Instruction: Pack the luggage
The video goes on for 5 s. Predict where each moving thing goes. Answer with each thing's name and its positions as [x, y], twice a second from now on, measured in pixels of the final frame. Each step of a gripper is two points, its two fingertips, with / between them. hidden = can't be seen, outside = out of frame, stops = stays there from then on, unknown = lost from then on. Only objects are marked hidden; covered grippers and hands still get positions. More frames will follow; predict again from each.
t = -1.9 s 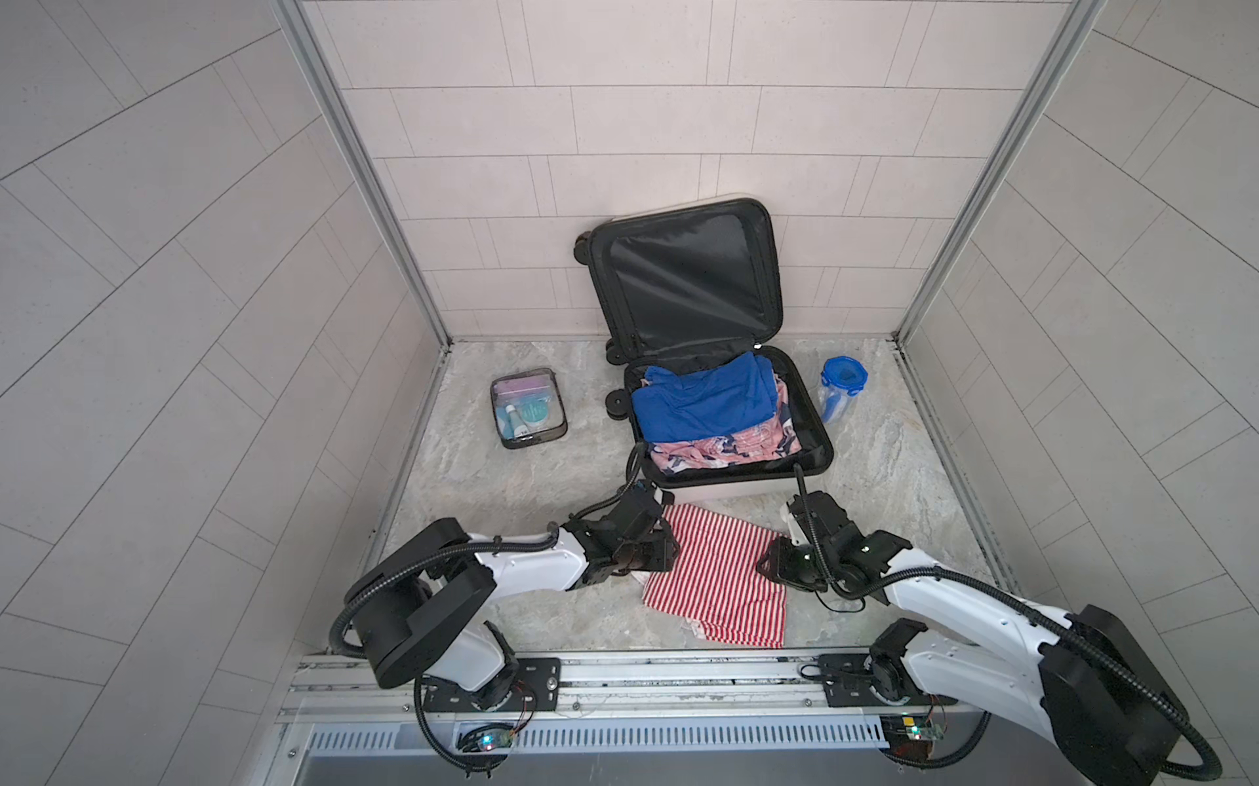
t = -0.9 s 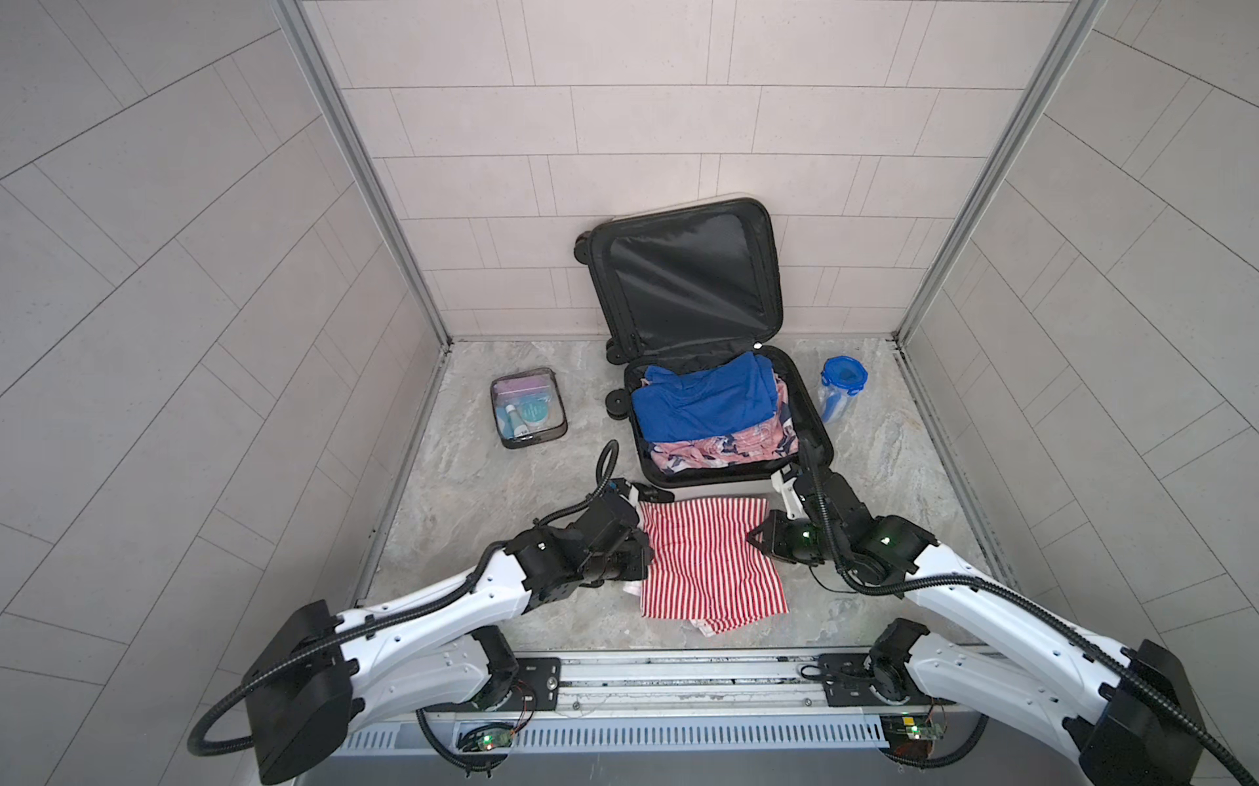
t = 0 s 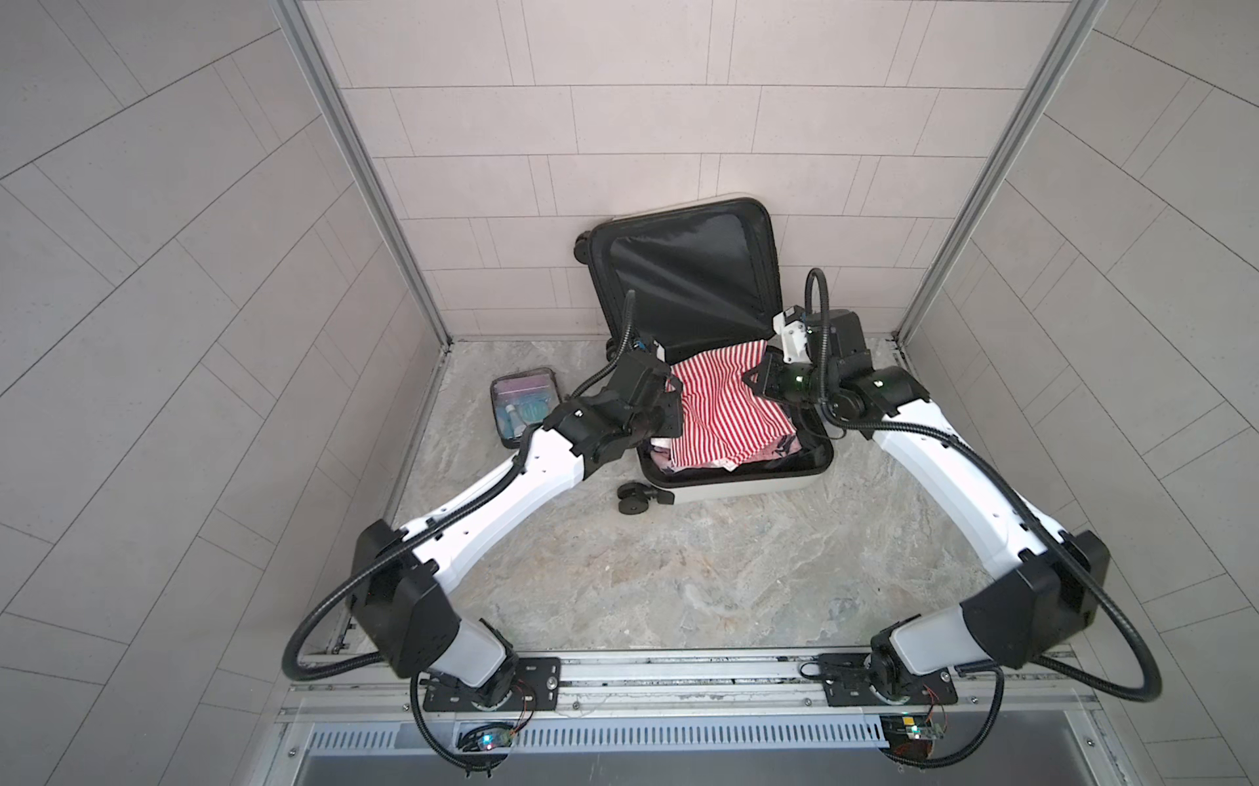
left gripper: [681, 419]/[677, 428] [675, 402]/[671, 412] [673, 397]/[669, 407] [669, 397]/[665, 407] [657, 379]/[653, 389] [635, 381]/[629, 406] [677, 384]/[670, 405] [698, 401]/[688, 421] [694, 396]/[685, 416] [674, 376]/[666, 398] [582, 383]/[570, 404]
right gripper: [746, 375]/[749, 385] [740, 365]/[744, 375] [740, 364]/[744, 373] [738, 364]/[742, 373] [746, 350]/[749, 360] [746, 361]/[749, 371] [745, 365]/[749, 375] [751, 354]/[756, 367] [782, 316]/[786, 336] [792, 333]/[797, 356] [766, 384]/[771, 409]

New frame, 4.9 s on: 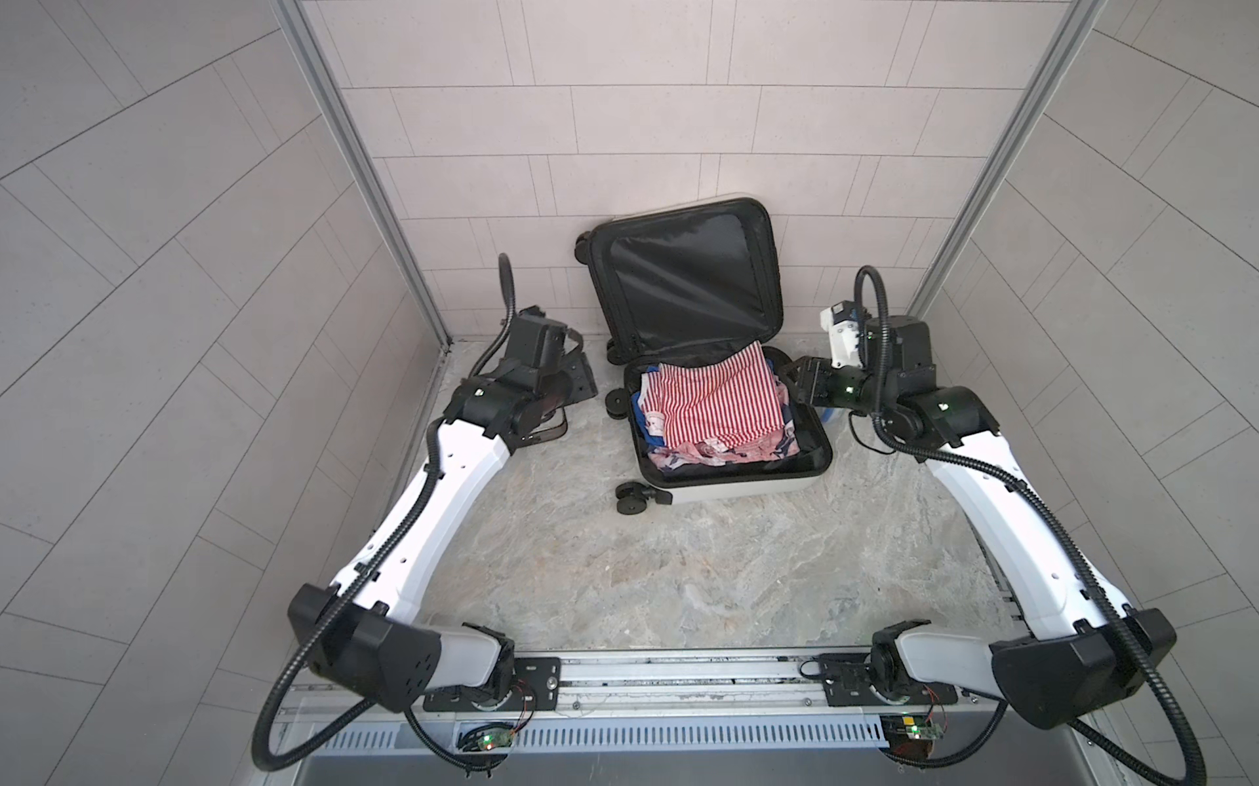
clear toiletry pouch with black trim: [527, 407] [527, 407] [526, 404] [526, 402] [524, 401] [520, 412] [515, 455] [517, 480] [566, 469] [635, 479] [711, 538]
left gripper: [590, 373]/[582, 401] [547, 421]/[523, 417] [541, 421]/[523, 420] [535, 421]/[522, 423] [527, 422]/[517, 426] [519, 427]/[509, 431] [511, 469]/[503, 475] [516, 490]/[509, 498] [558, 480]/[553, 490] [618, 487]/[614, 499] [691, 541]/[686, 552]
right gripper: [781, 369]/[785, 395] [708, 440]/[718, 466] [712, 445]/[723, 470] [716, 449]/[727, 475] [721, 451]/[732, 477] [716, 455]/[728, 481] [690, 462]/[704, 488] [651, 464]/[665, 489] [685, 446]/[696, 471] [737, 438]/[746, 464] [781, 455]/[788, 481]

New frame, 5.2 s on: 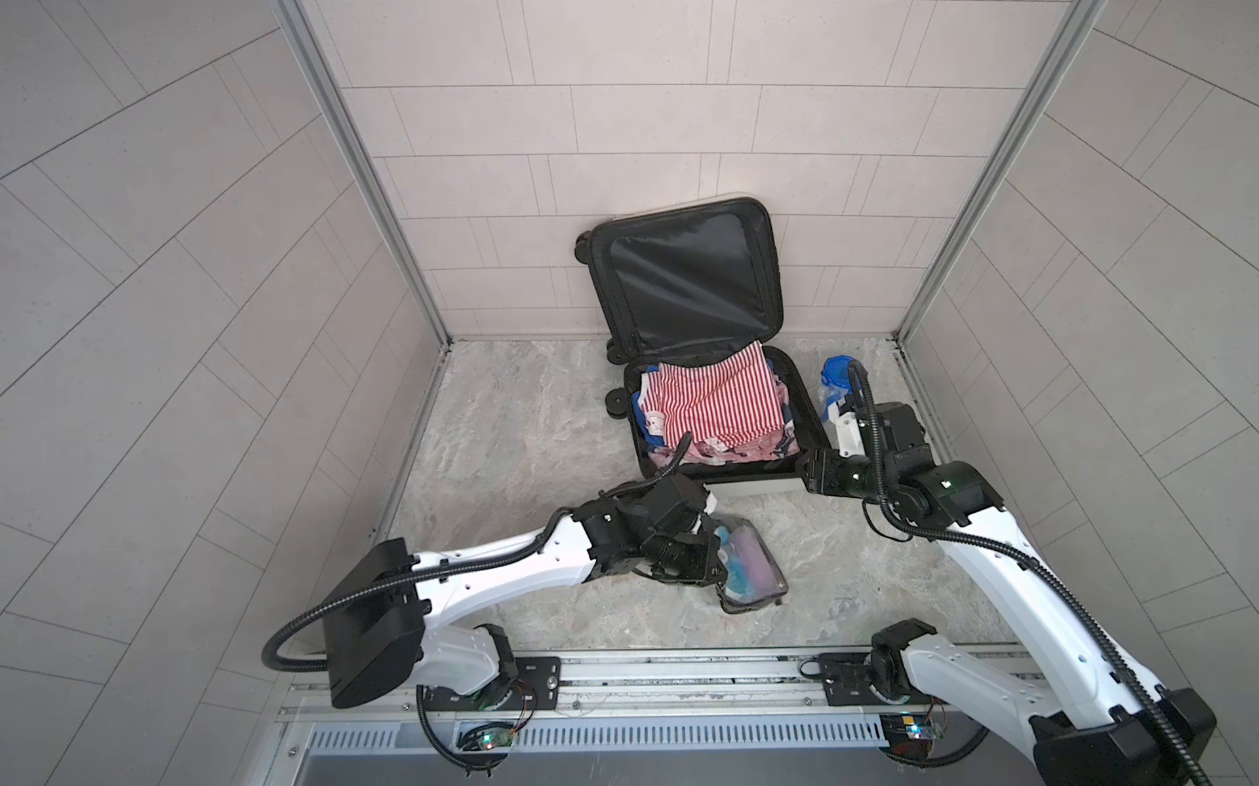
clear toiletry pouch with black trim: [742, 562] [741, 570] [736, 572] [736, 572] [736, 571] [735, 554] [728, 479] [701, 397] [680, 396] stops
left gripper: [720, 562]/[714, 574] [704, 571]/[700, 581] [698, 566]/[694, 578] [702, 564]/[698, 578] [705, 565]/[701, 578] [701, 551]/[697, 562] [698, 484]/[694, 496] [677, 399]/[673, 411] [654, 393]/[650, 405] [654, 390]/[648, 404] [659, 371]/[647, 391]
right gripper: [799, 462]/[805, 487] [789, 482]/[797, 507] [775, 517]/[785, 538] [771, 541]/[777, 562] [763, 551]/[768, 567] [770, 539]/[774, 551] [766, 465]/[770, 477] [731, 382]/[735, 394] [704, 373]/[708, 384] stops

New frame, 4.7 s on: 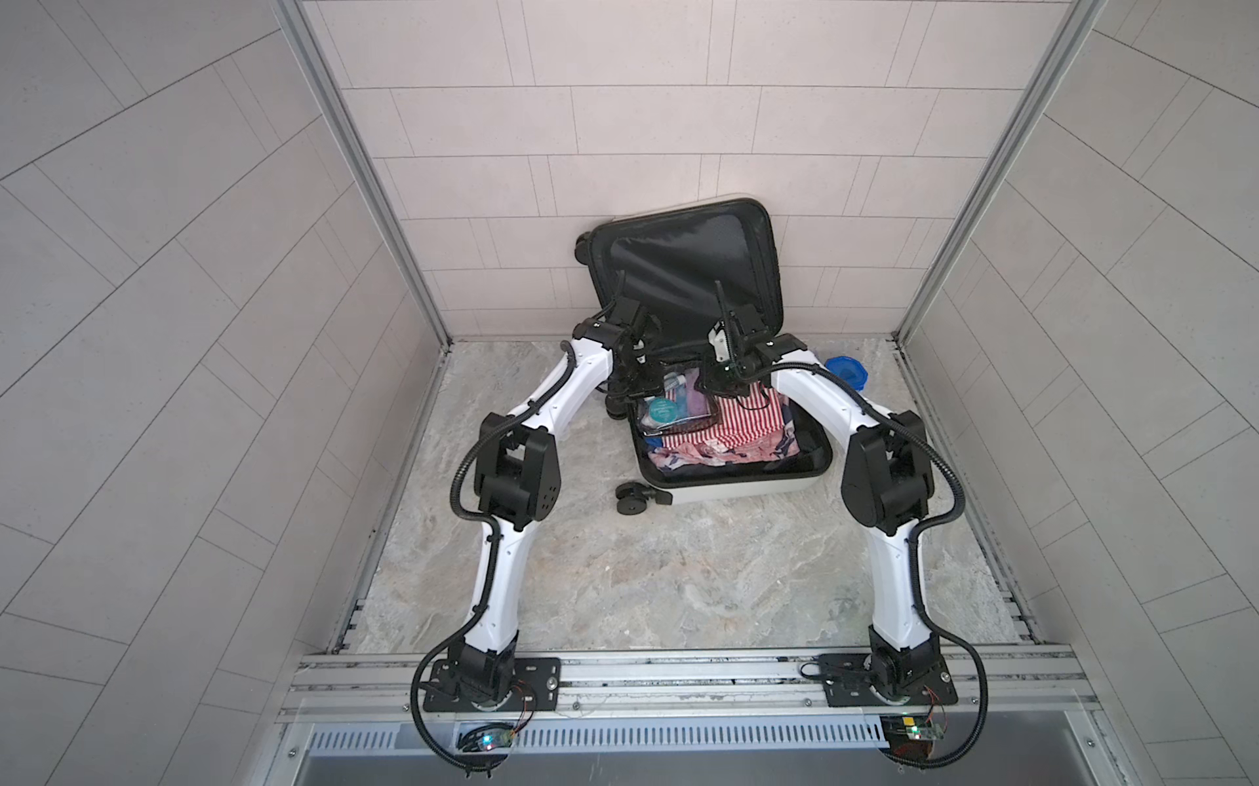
left gripper: [661, 379]/[651, 399] [657, 365]/[644, 384] [672, 364]/[657, 383] [682, 368]/[666, 388] [672, 390]/[660, 411] [655, 421]/[649, 445] [642, 445]/[640, 472] stops
right gripper: [698, 377]/[704, 391] [701, 365]/[709, 384] [704, 376]/[711, 393] [704, 391]/[712, 405] [737, 386]/[745, 403] [786, 373]/[795, 394] [822, 364]/[832, 387] [819, 365]/[830, 389] [814, 362]/[830, 385] stops

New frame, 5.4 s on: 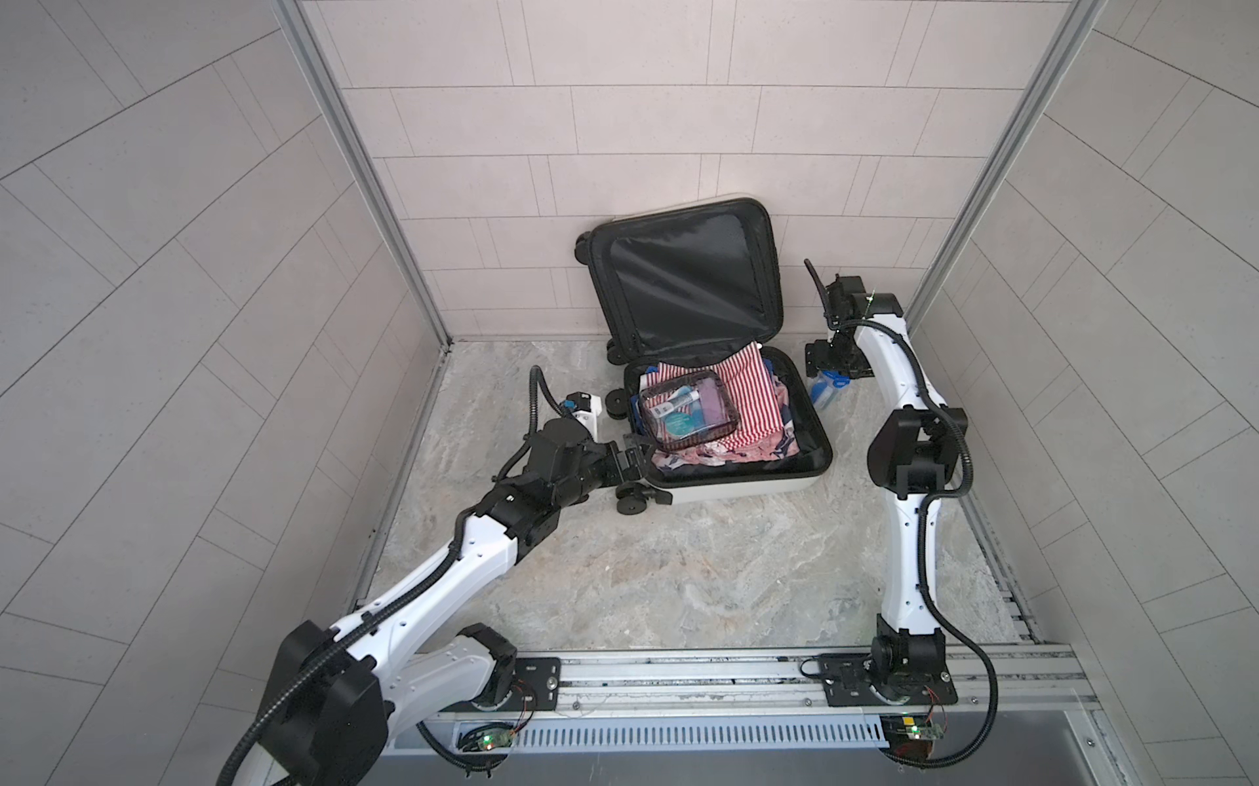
clear container with blue lid: [828, 383] [834, 360] [802, 376] [743, 426] [718, 458] [720, 462] stops
left gripper: [645, 448]/[645, 477] [661, 441]/[662, 468] [676, 431]/[677, 458] [689, 427]/[688, 454] [710, 424]/[708, 450] [710, 428]/[708, 454] [710, 428]/[708, 454] [710, 428]/[708, 454] [685, 415]/[684, 441] [643, 375]/[645, 405] [631, 341]/[633, 375]
right gripper: [811, 358]/[830, 377] [823, 337]/[840, 357] [800, 357]/[814, 378] [749, 406]/[765, 426] [728, 434]/[744, 454] [736, 438]/[749, 458] [735, 427]/[753, 449] [744, 413]/[757, 436] [739, 426]/[753, 450] [753, 406]/[763, 430] [799, 364]/[800, 390]

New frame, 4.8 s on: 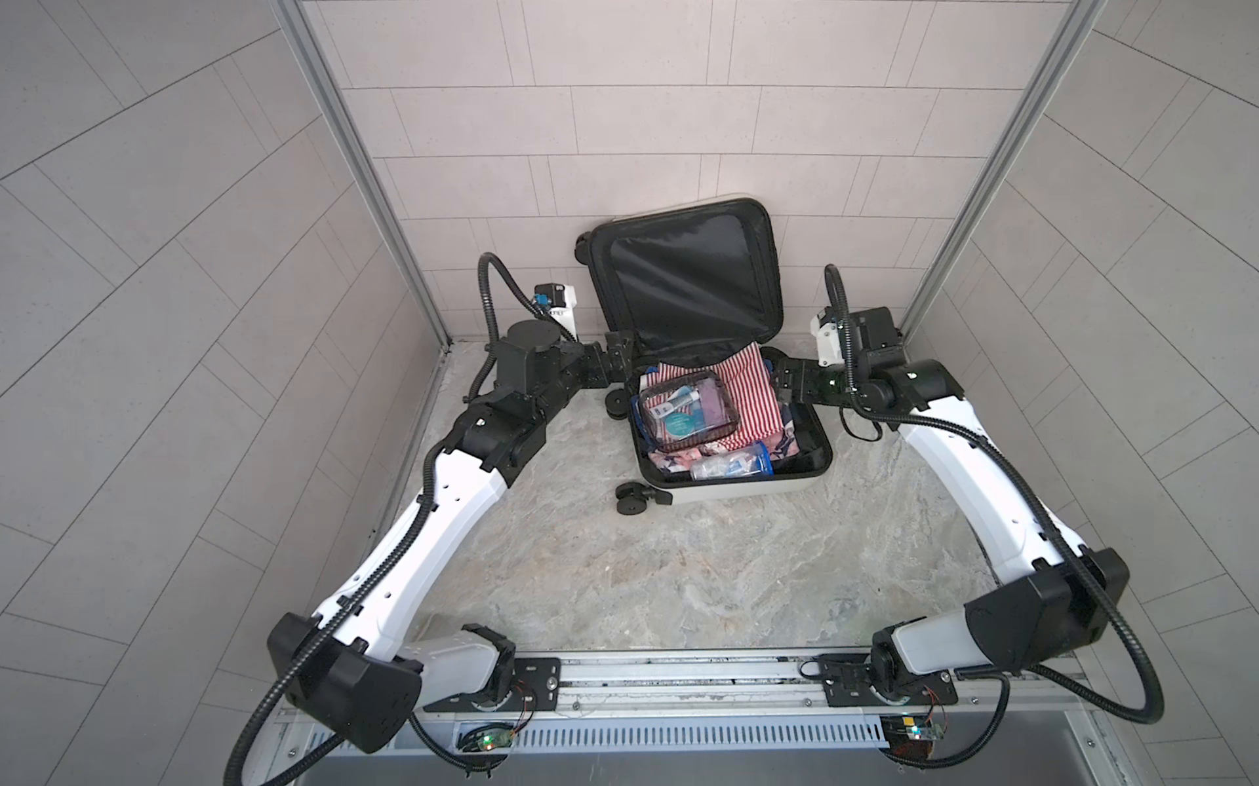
white suitcase with black lining: [704, 350] [704, 350] [704, 350] [704, 350] [704, 350] [704, 350] [705, 350] [708, 350] [720, 353] [728, 369] [736, 394]
left gripper: [633, 342]/[635, 375] [627, 339]/[629, 374] [604, 324]/[604, 352] [590, 307]/[590, 330] [598, 287]/[598, 307] [596, 283]/[598, 303] [595, 277]/[599, 297] [602, 282]/[606, 301] [623, 294]/[624, 314] [632, 344]/[632, 362] [643, 400]/[641, 417]
right gripper: [775, 371]/[781, 397] [834, 352]/[828, 381] [818, 358]/[814, 385] [779, 385]/[785, 409] [763, 395]/[773, 417] [757, 422]/[766, 444] [762, 461]/[770, 482] [762, 490]/[772, 509] [755, 493]/[765, 511] [749, 496]/[760, 514] [773, 496]/[783, 513]

